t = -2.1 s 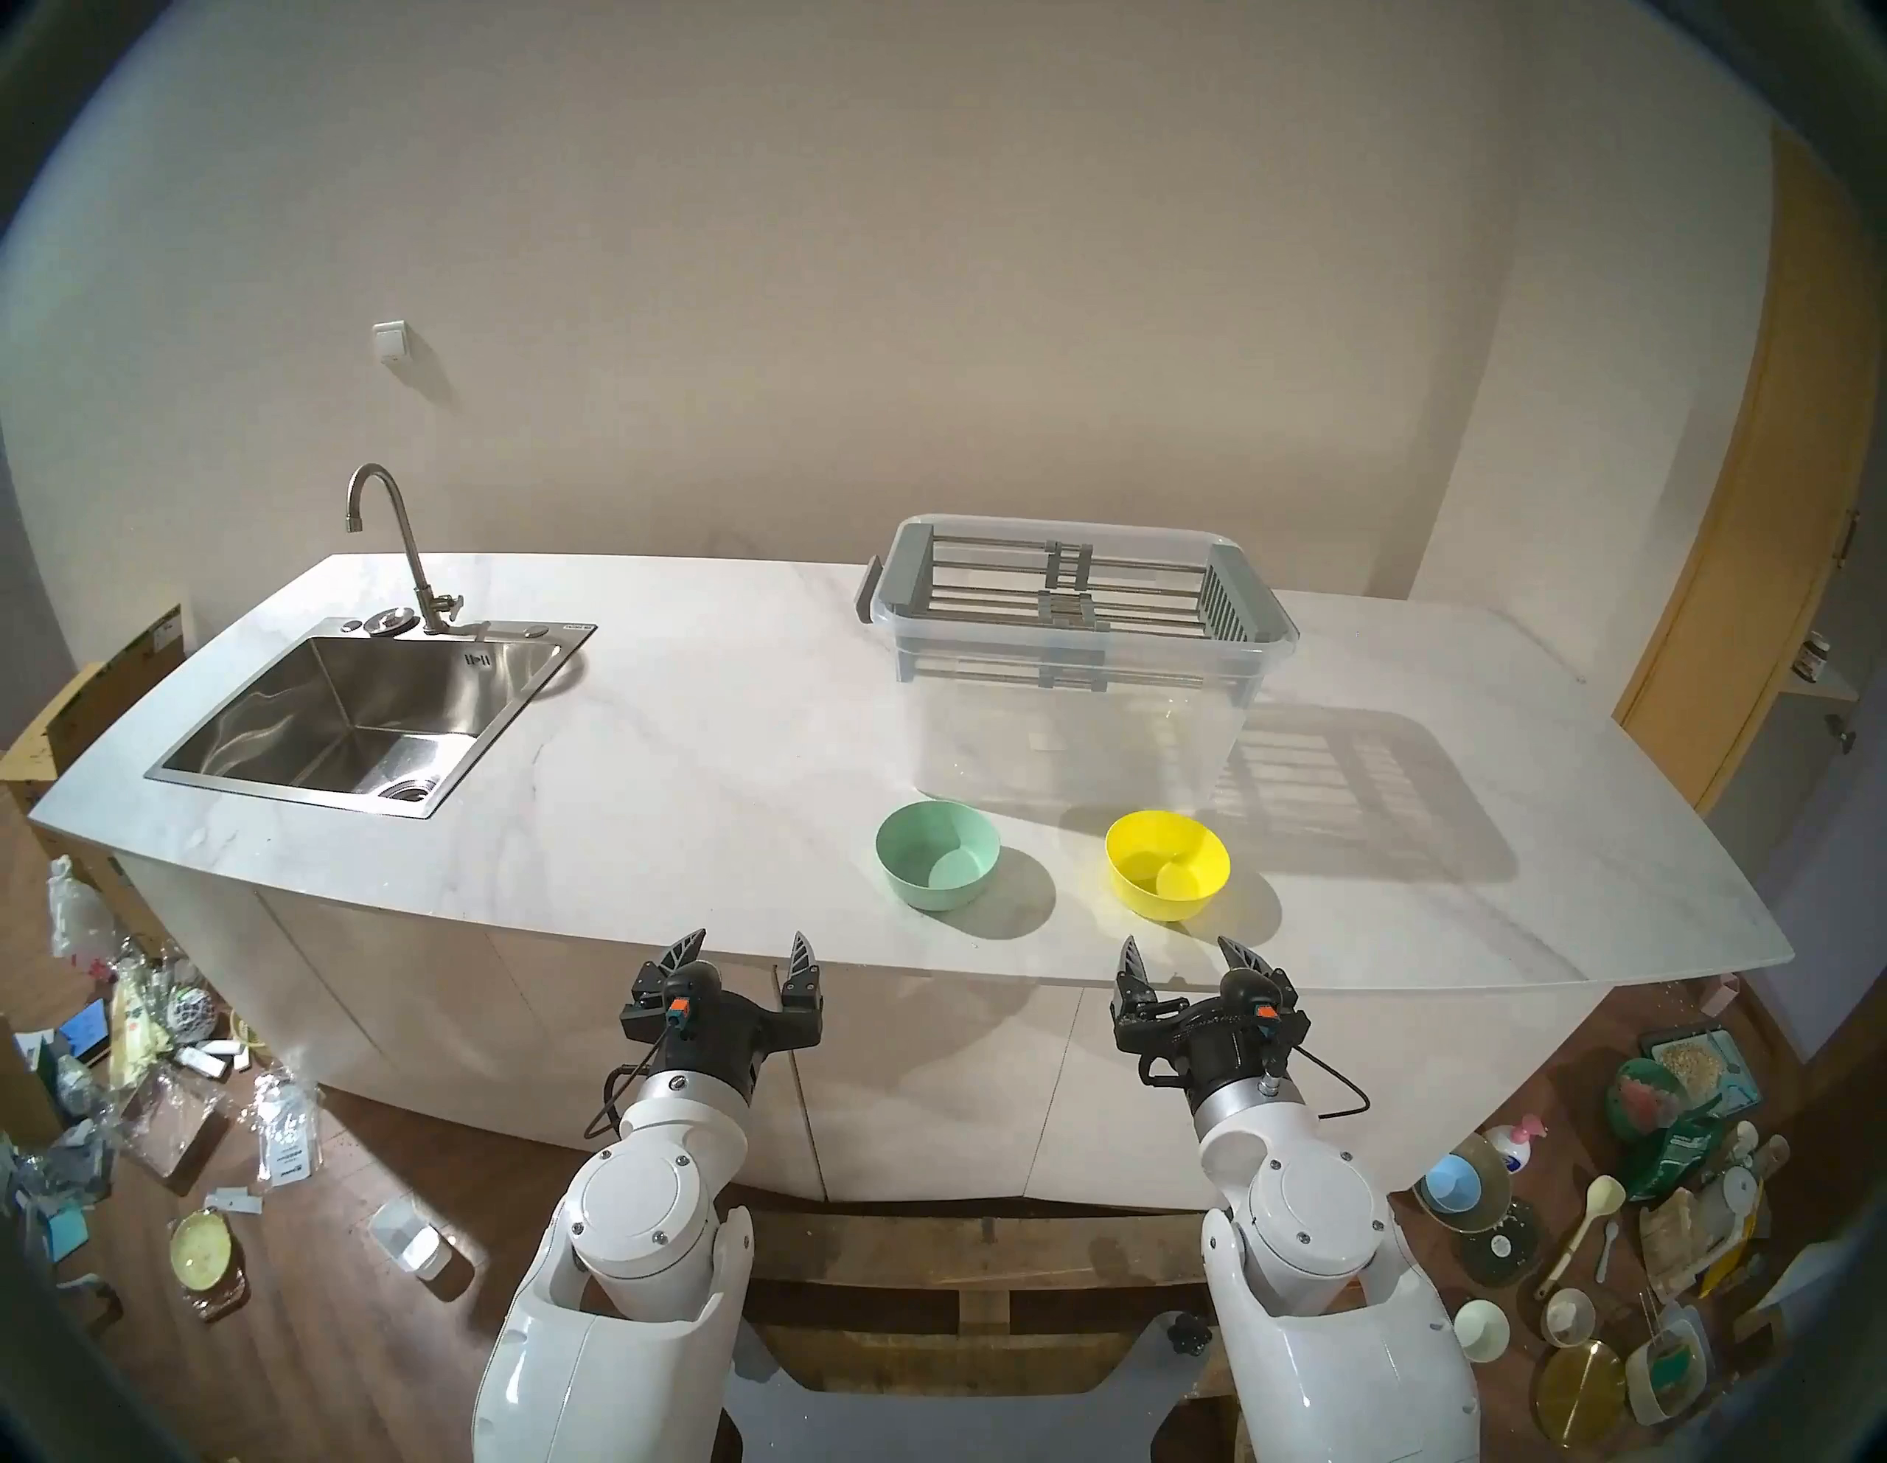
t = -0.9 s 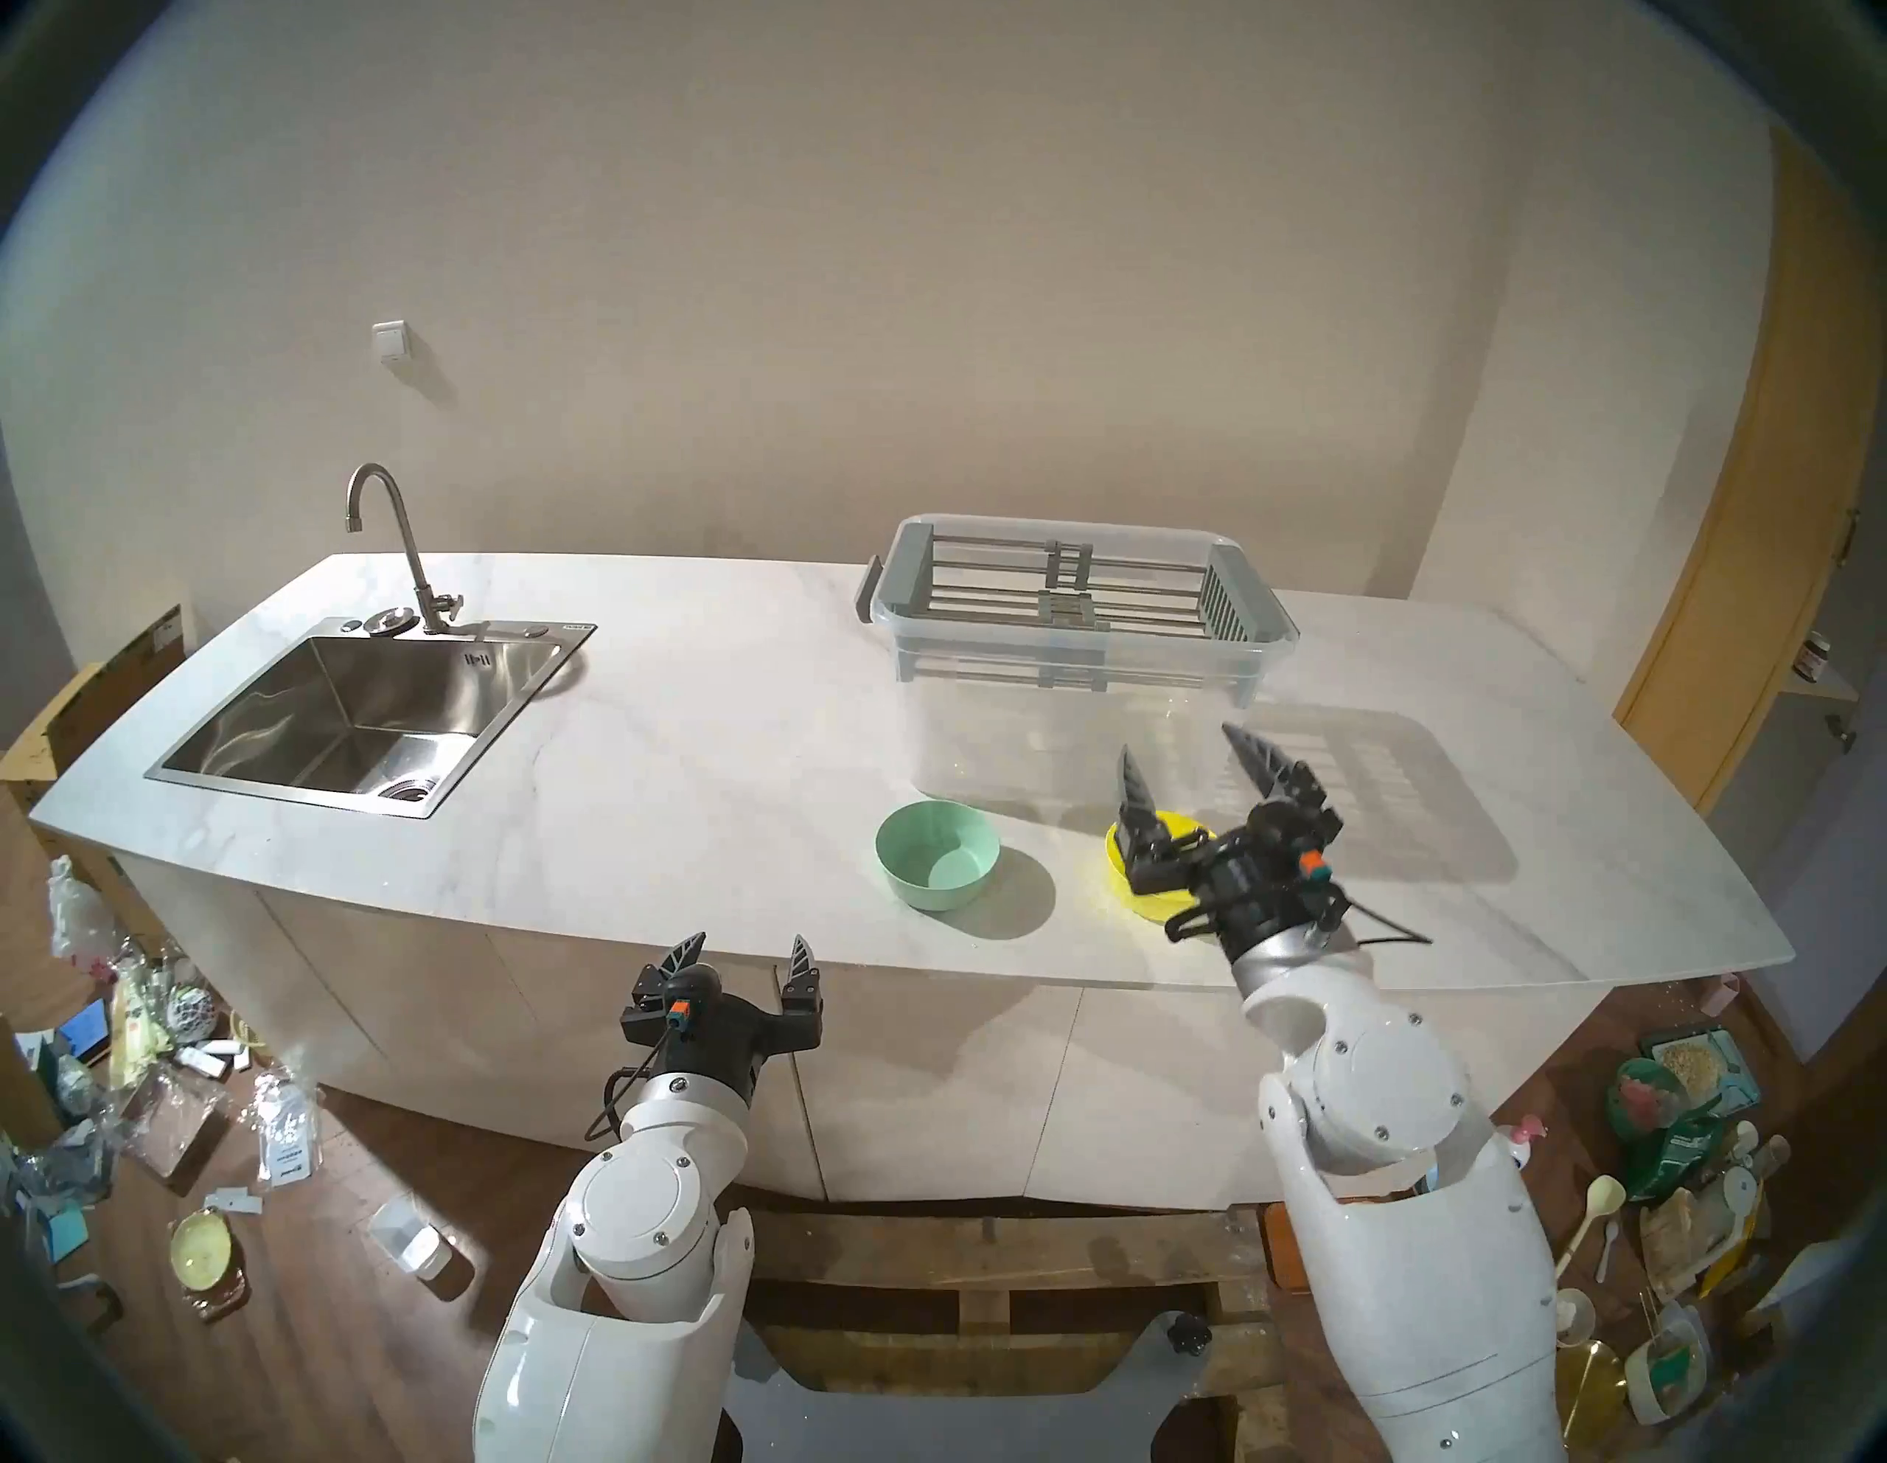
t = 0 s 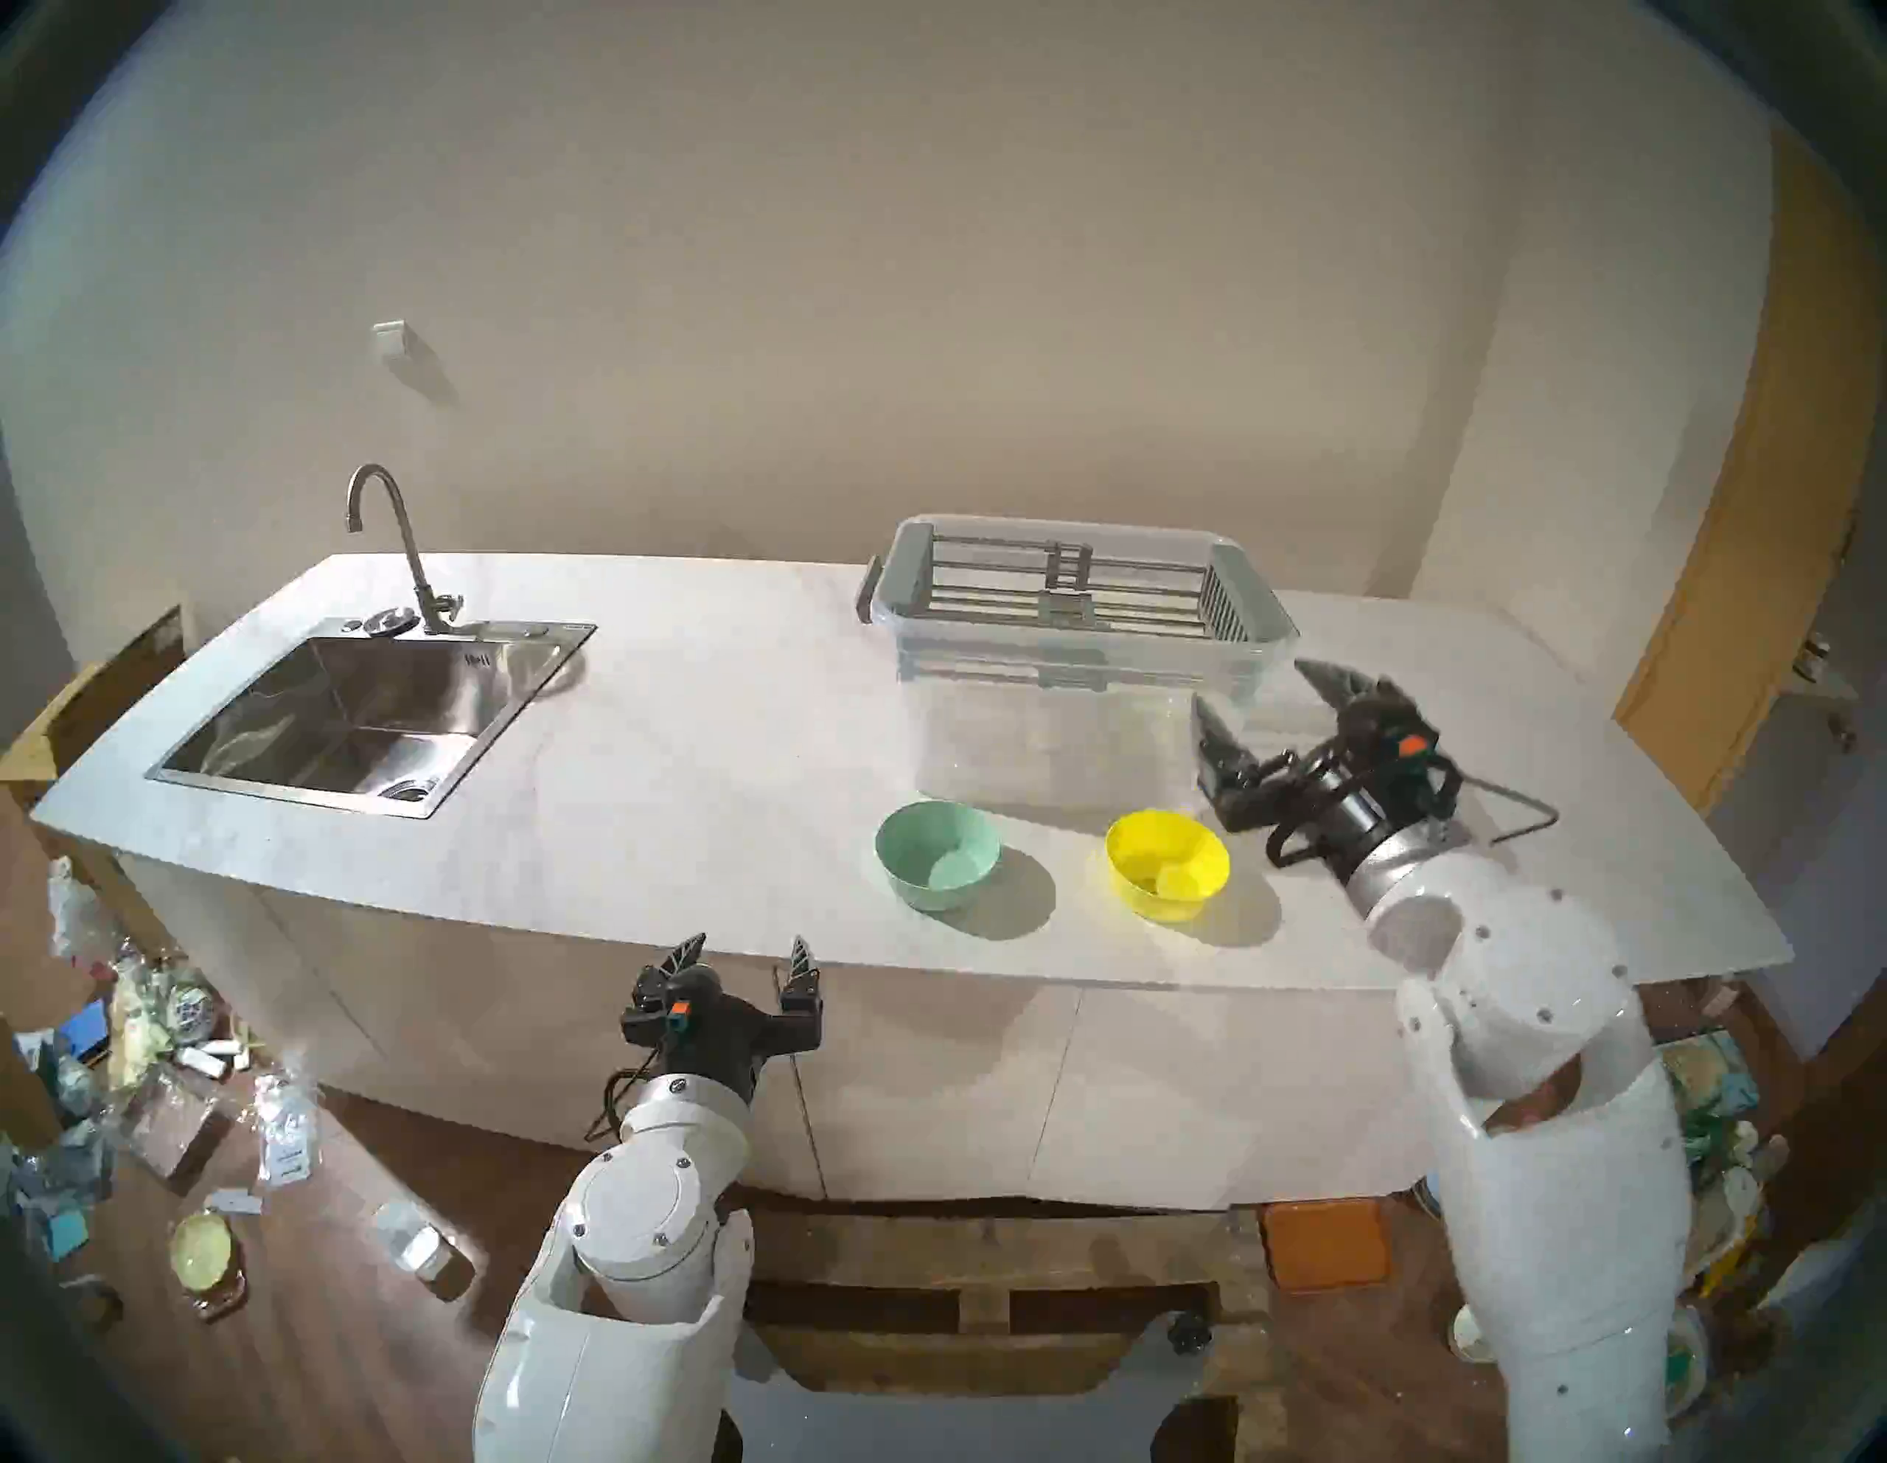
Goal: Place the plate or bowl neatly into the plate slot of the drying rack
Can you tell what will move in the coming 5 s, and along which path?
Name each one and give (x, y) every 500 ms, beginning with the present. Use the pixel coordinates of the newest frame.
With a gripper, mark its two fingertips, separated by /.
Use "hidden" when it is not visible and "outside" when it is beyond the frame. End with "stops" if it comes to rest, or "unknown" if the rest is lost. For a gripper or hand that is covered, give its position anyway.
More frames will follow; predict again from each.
robot's right gripper: (1288, 656)/(1191, 692) (1223, 709)/(1144, 768) (1213, 746)/(1151, 823) (1178, 771)/(1128, 860) (1137, 791)/(1102, 882) (1156, 791)/(1129, 880) (1160, 805)/(1140, 899) (1153, 843)/(1135, 934) (1158, 858)/(1142, 946) stops

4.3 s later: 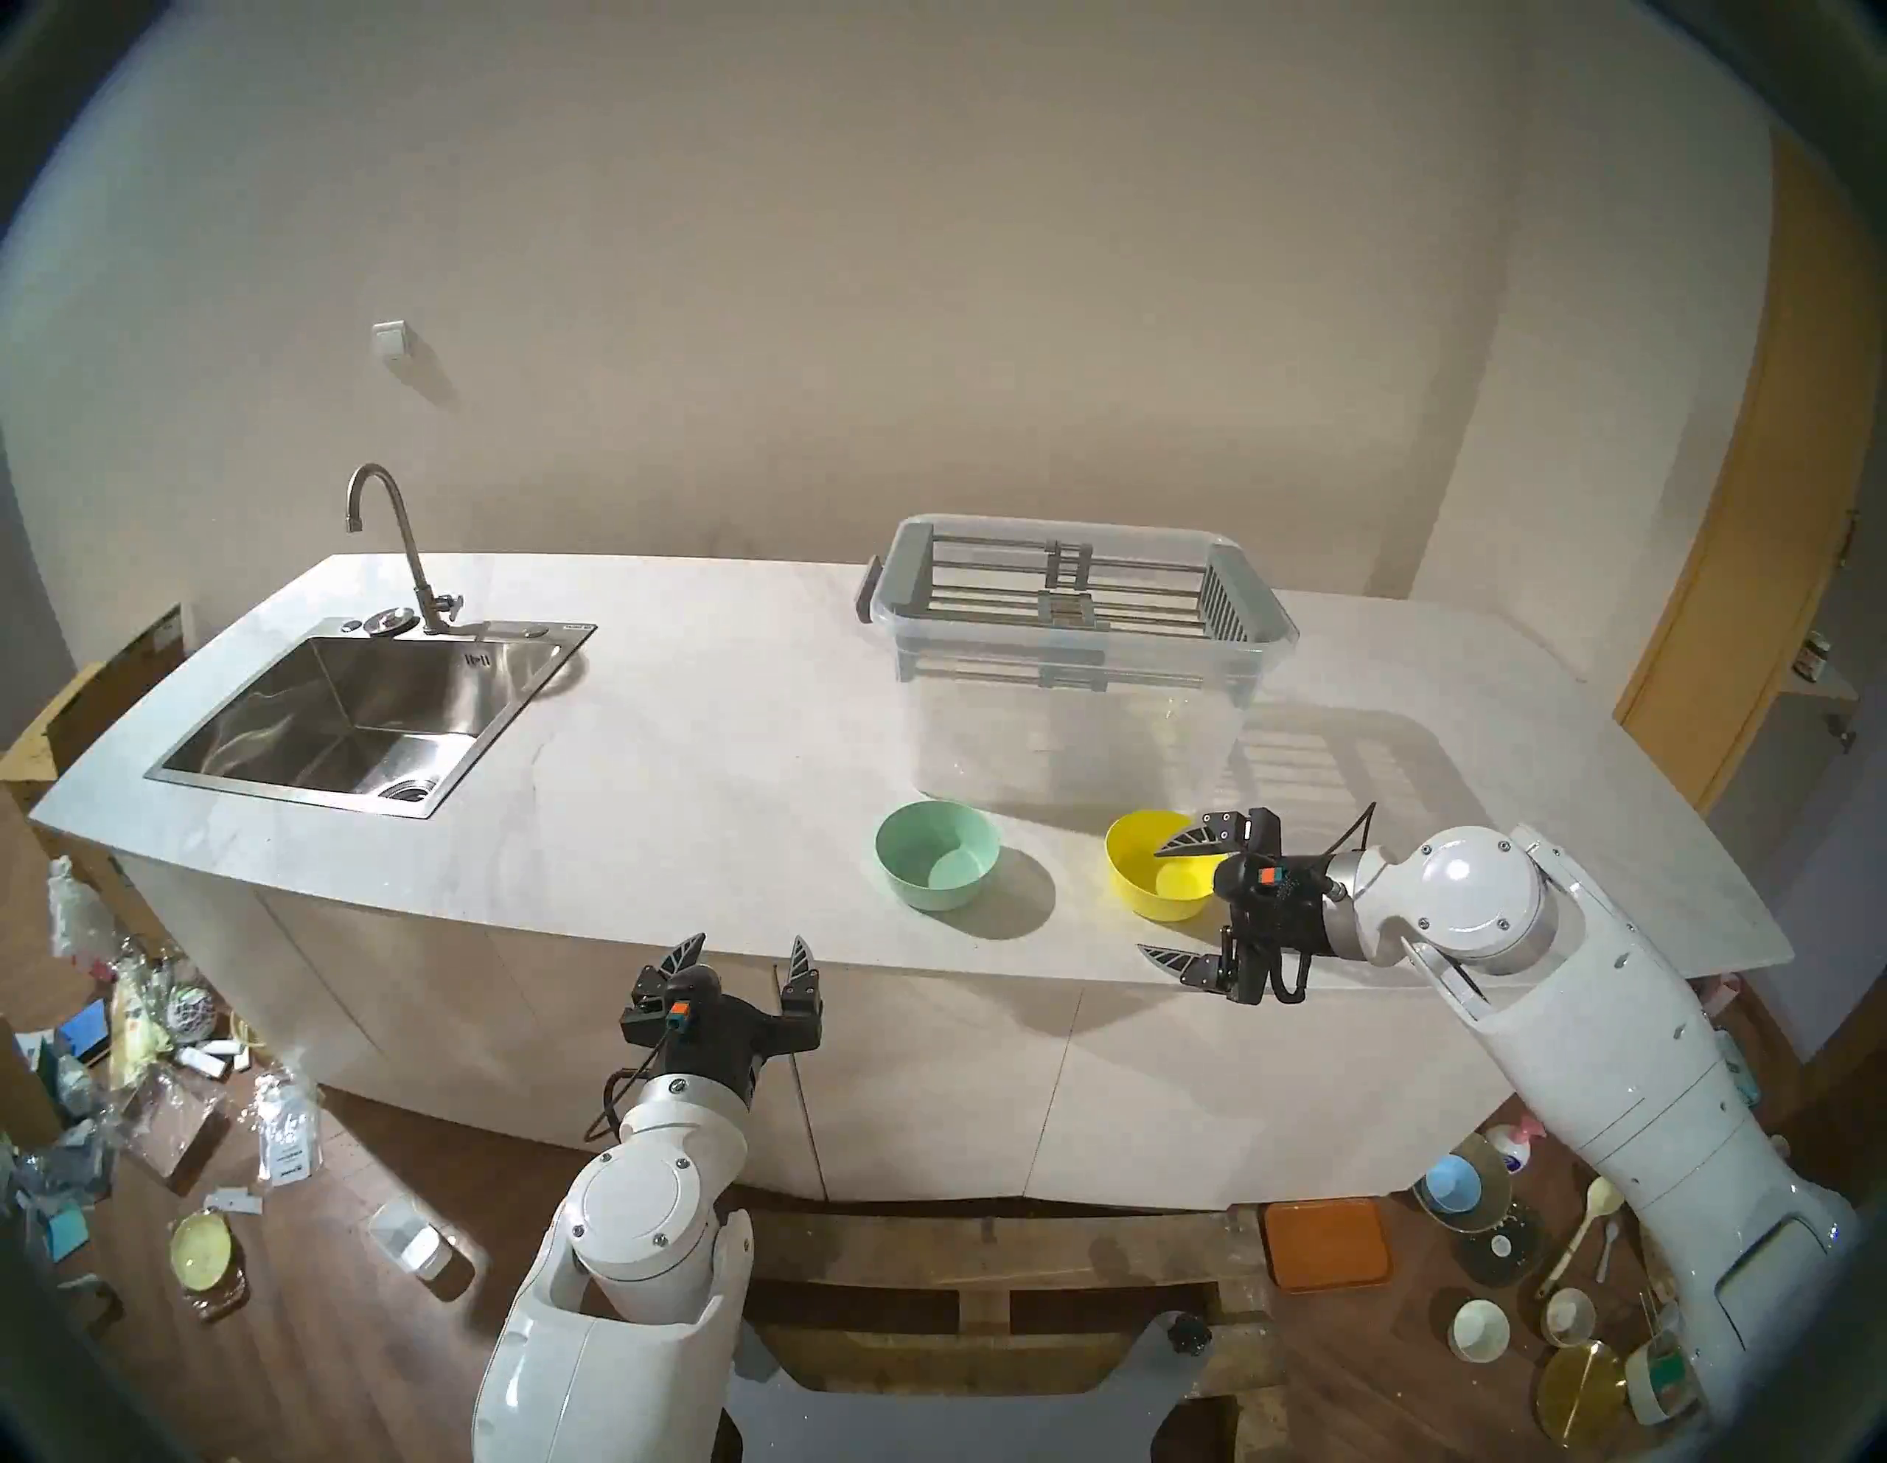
yellow bowl: (1168, 864) (1168, 864) (1168, 864) (1165, 861) (1155, 839) (1149, 786) (1124, 698) (1047, 543) (1053, 505) (1069, 494) (1079, 496)
robot's right gripper: (1153, 861)/(1139, 949) (1152, 856)/(1142, 941) (1154, 859)/(1150, 945) (1152, 878)/(1153, 935) (1148, 901)/(1148, 904) (1136, 854)/(1136, 858) (1108, 754)/(1108, 758) (1030, 593)/(1029, 597) (1030, 543)/(1030, 546) (1075, 523)/(1075, 526) (1066, 546)/(1066, 549)

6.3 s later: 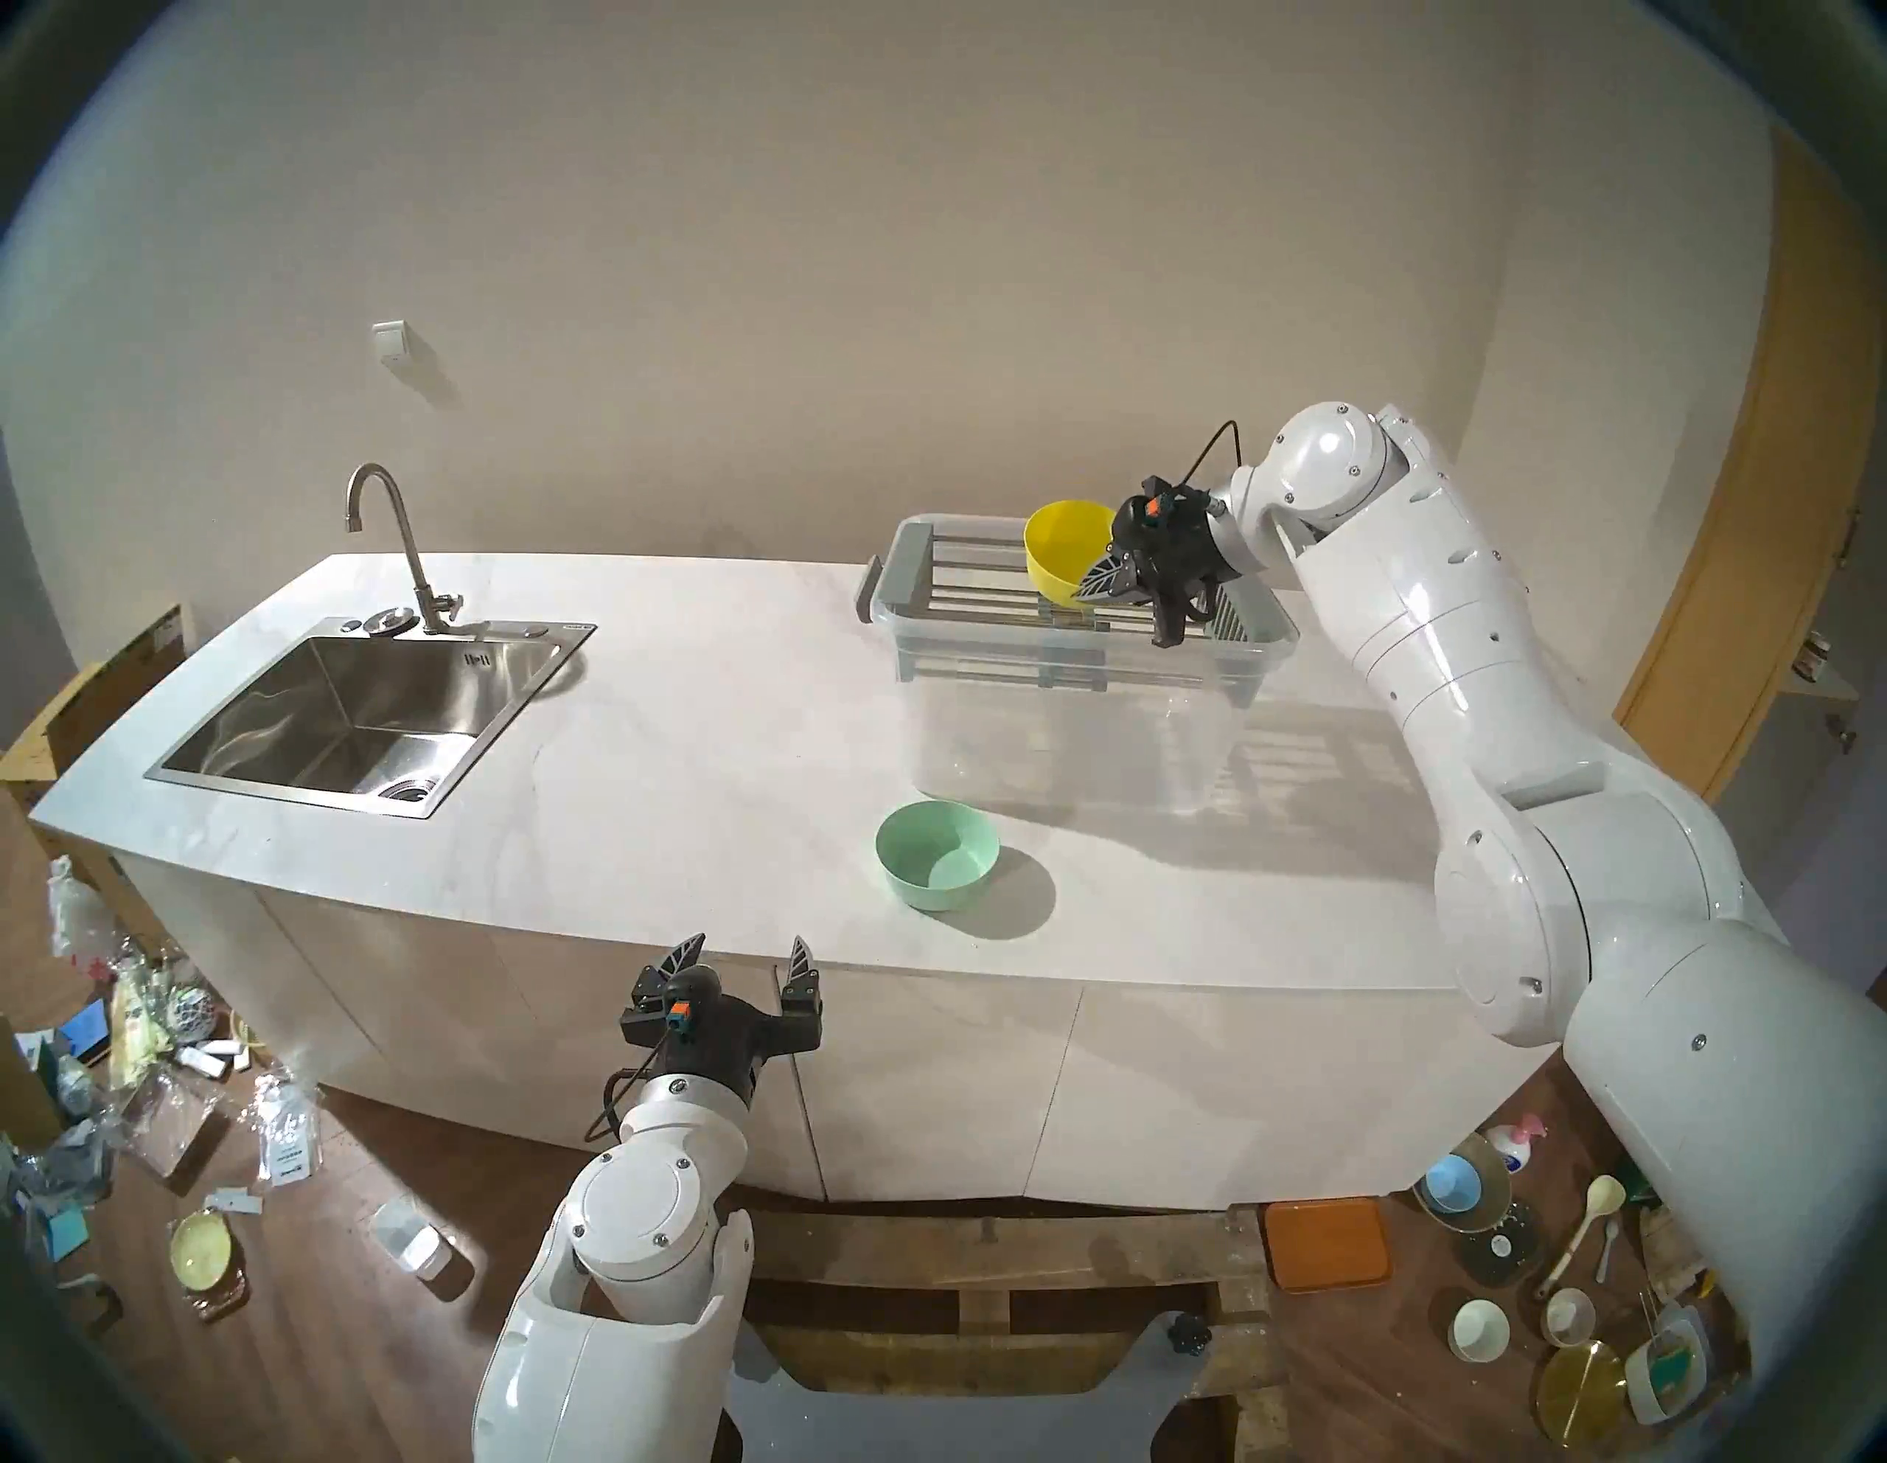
yellow bowl: (1079, 554) (1088, 584) (1097, 614) stops
robot's left gripper: (706, 936)/(796, 937) (706, 936)/(796, 937) (706, 936)/(796, 937) (706, 936)/(796, 937) (706, 936)/(796, 937) (706, 936)/(796, 937) (706, 936)/(796, 937) (714, 936)/(802, 934) (801, 877)/(886, 866) (815, 861)/(898, 840) (818, 877)/(893, 844)
robot's right gripper: (1074, 596)/(1074, 599) (1084, 502)/(1081, 581) (1228, 346)/(1189, 427) (1467, 348)/(1385, 392) (1445, 528)/(1360, 555) (1467, 550)/(1383, 575) (1463, 568)/(1379, 588) stops

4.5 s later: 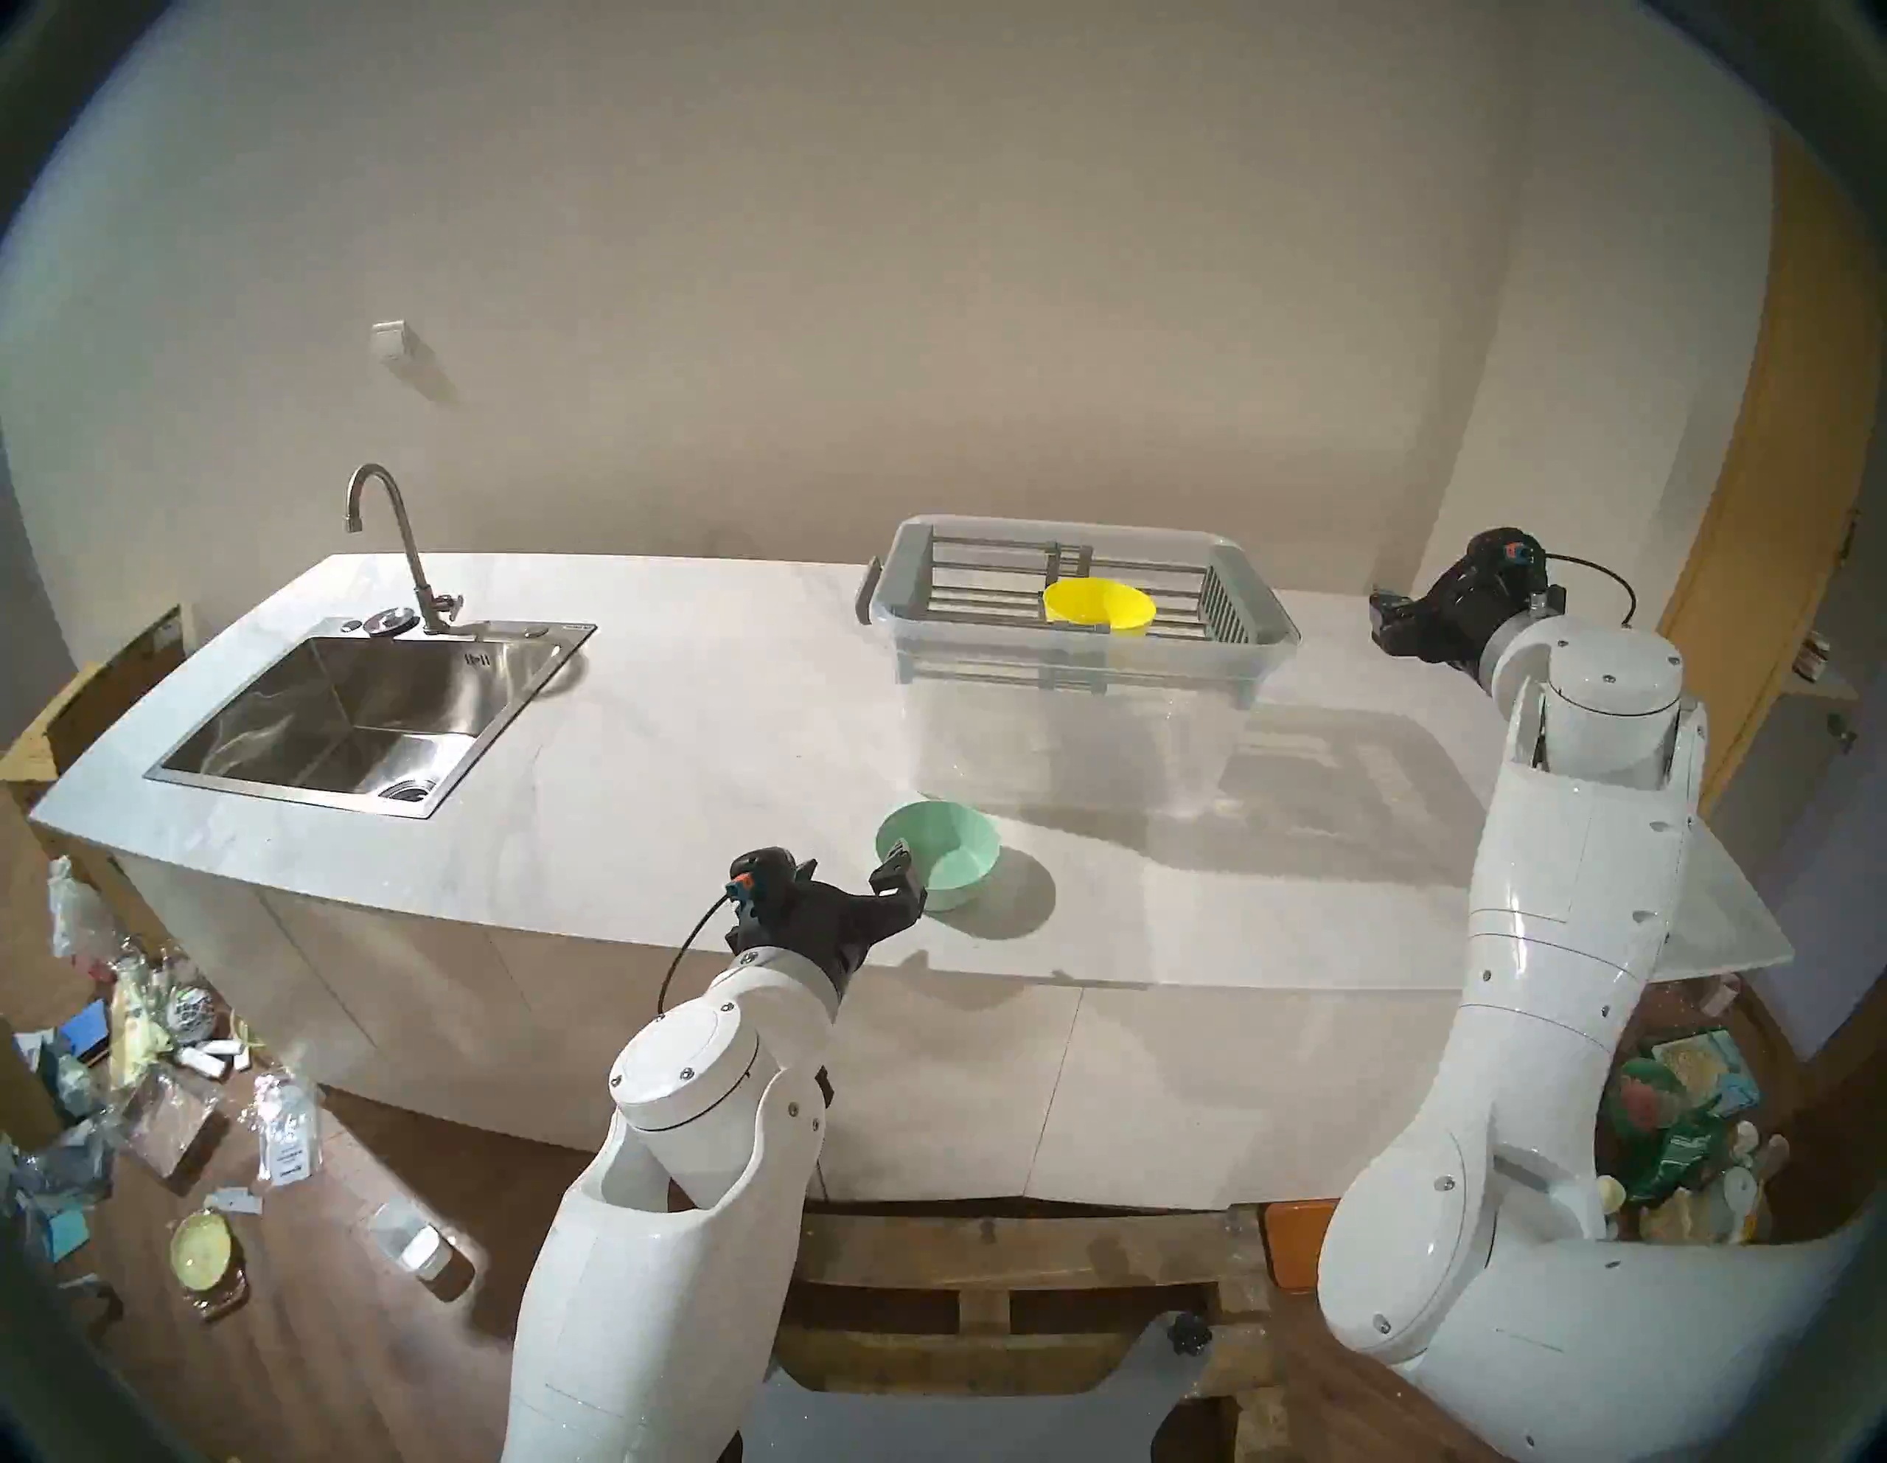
green bowl: (938, 855) (938, 855) (938, 855) (961, 856) (1020, 859) (1079, 861) (1126, 800) (1123, 670) (1077, 599) (1071, 521) (1085, 461)
robot's left gripper: (815, 861)/(898, 840) (818, 877)/(893, 844) (831, 894)/(901, 860) (849, 889)/(920, 859) (870, 872)/(872, 871) (988, 859)/(991, 858) (1059, 806)/(1063, 806) (1035, 634)/(1039, 634) (981, 544)/(985, 543) (1018, 510)/(1021, 510) (996, 438)/(999, 436)

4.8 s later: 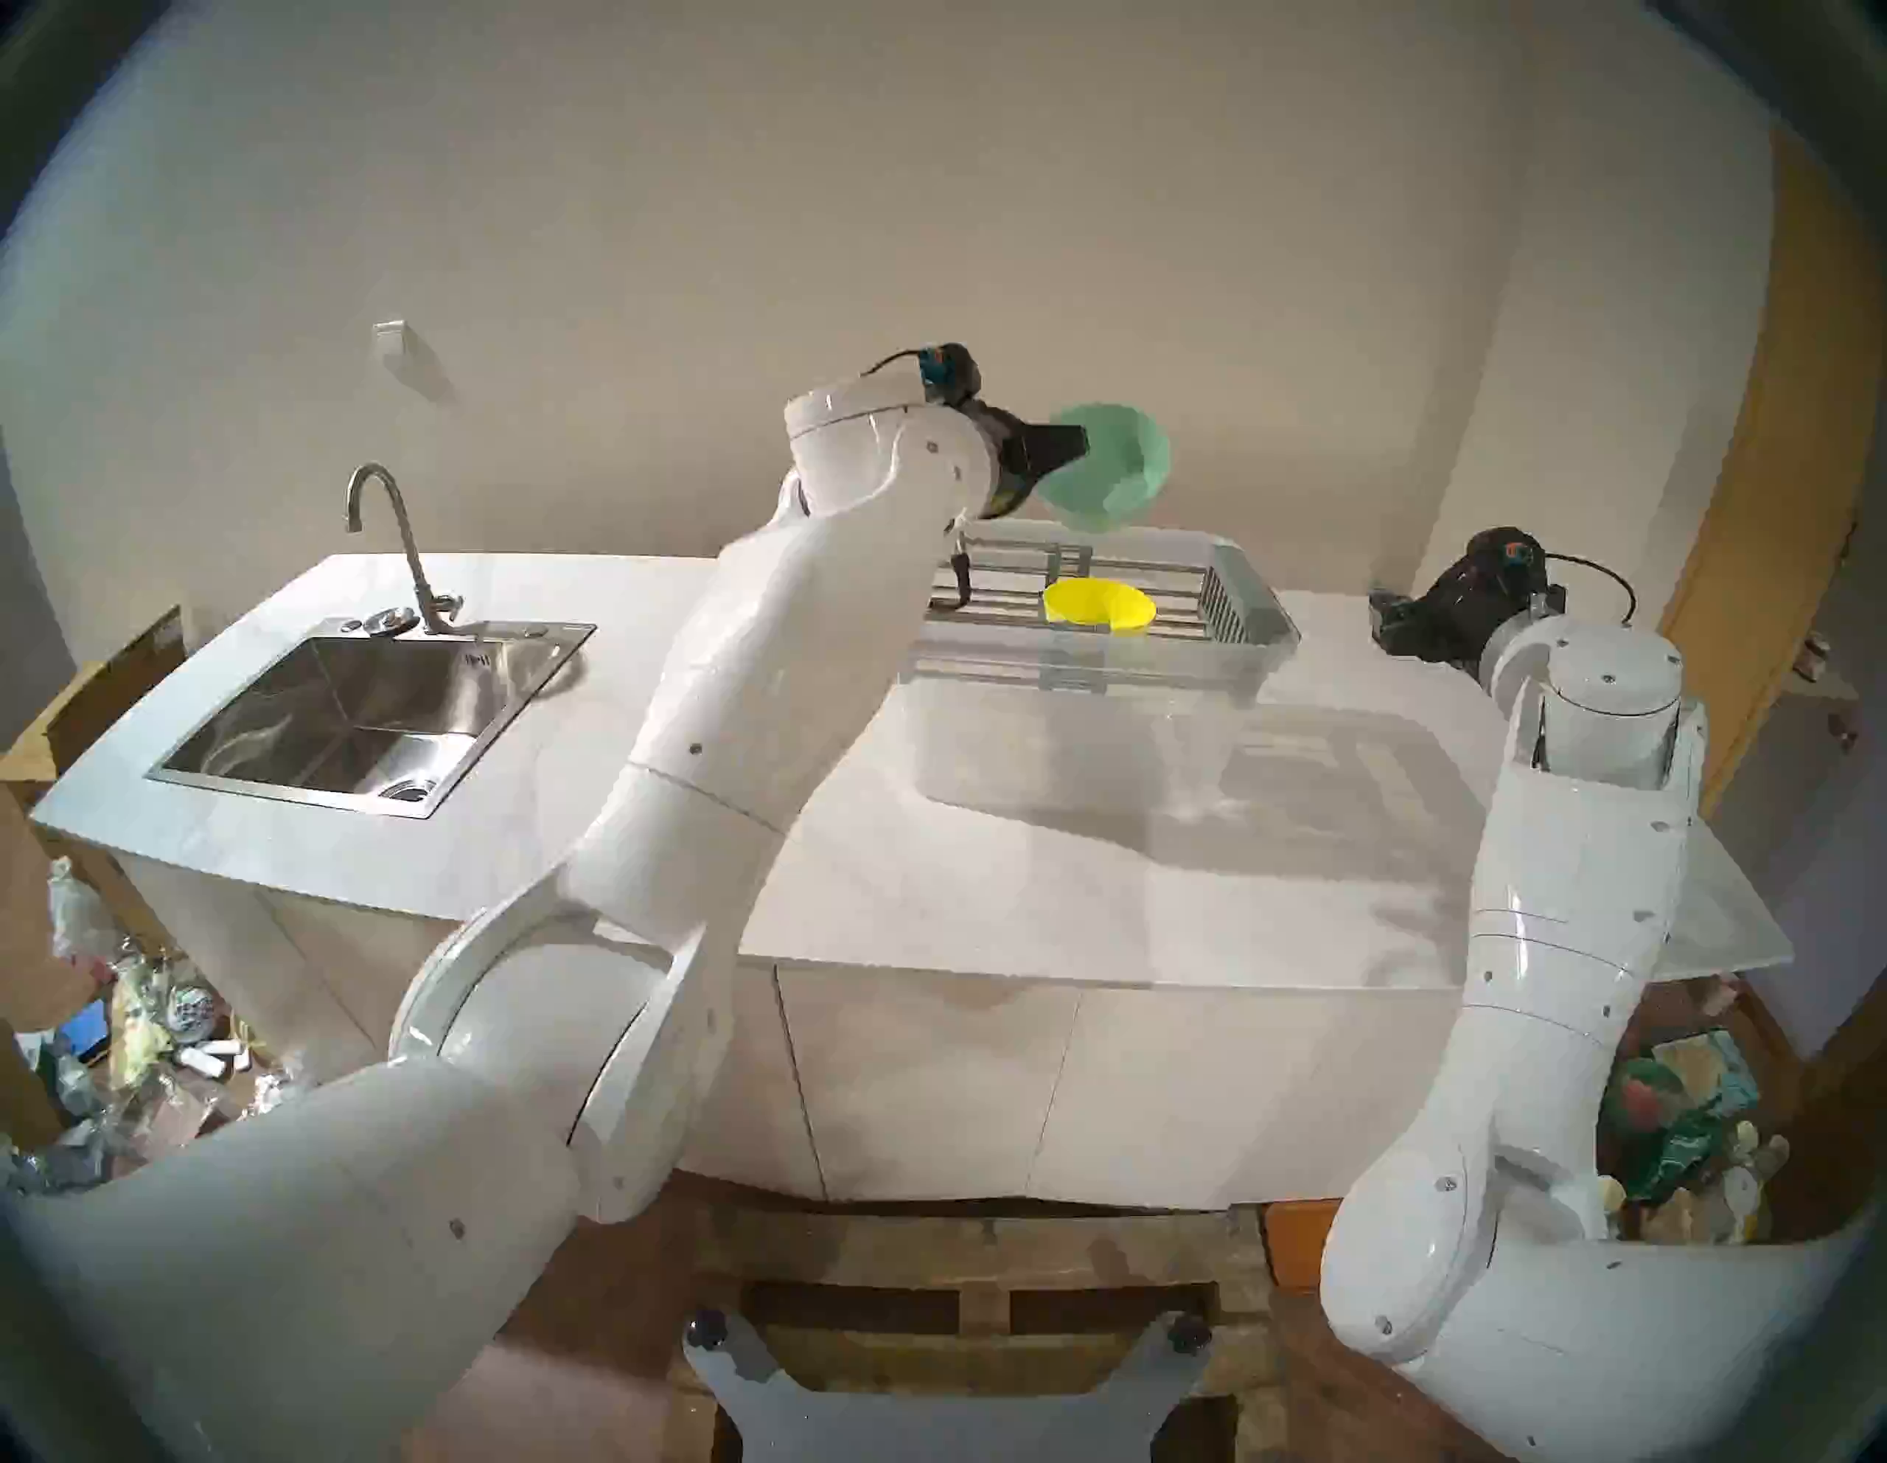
green bowl: (1103, 466) (1058, 454) (1078, 516) (1117, 527) (1131, 539) (1120, 559) (1100, 605) stops
robot's left gripper: (1023, 441)/(1027, 440) (992, 437)/(995, 436) (1012, 512)/(1015, 511) (1060, 504)/(1063, 503) (1072, 522)/(1075, 522) (1058, 540)/(1061, 539) (1022, 518)/(1098, 500) (963, 383)/(1045, 383) (844, 405)/(929, 411) (626, 381)/(727, 379) (566, 505)/(666, 513)

